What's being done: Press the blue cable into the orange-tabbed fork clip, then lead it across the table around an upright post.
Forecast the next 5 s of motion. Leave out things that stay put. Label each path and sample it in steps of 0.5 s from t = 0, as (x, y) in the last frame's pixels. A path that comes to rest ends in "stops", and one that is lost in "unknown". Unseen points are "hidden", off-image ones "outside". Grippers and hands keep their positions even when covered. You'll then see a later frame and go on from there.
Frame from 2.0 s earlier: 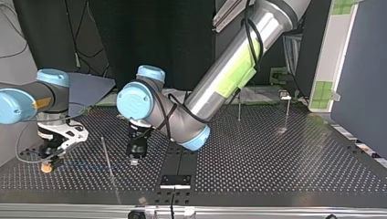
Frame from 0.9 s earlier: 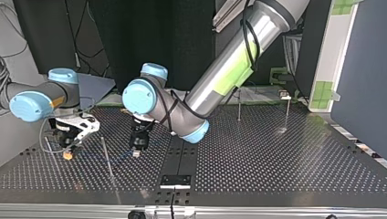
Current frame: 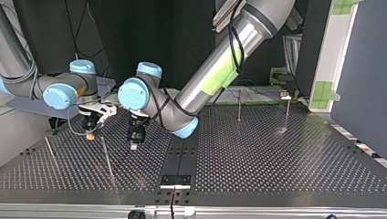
robot's left gripper: (134, 148) (135, 148) (137, 147) (138, 148) (138, 148) (138, 148) (138, 148) (134, 145) (136, 145) (138, 144) (144, 146)
robot's right gripper: (94, 133) (100, 122) (103, 113) (101, 105) (101, 101) (102, 96) stops

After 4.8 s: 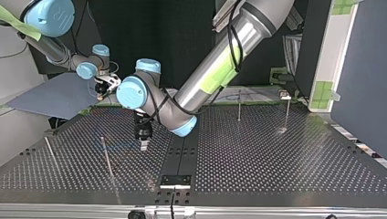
robot's left gripper: (142, 145) (142, 148) (136, 141) (132, 138) (125, 130) (114, 126) (109, 124) (109, 122) (109, 120) (123, 141) (143, 157)

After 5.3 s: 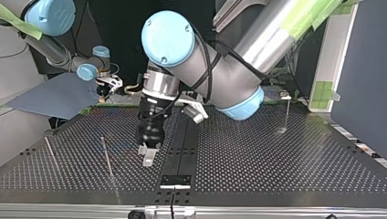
robot's left gripper: (145, 159) (154, 158) (170, 151) (184, 136) (194, 117) (200, 100) (206, 83) (211, 69) (219, 55) (220, 52) (213, 49)

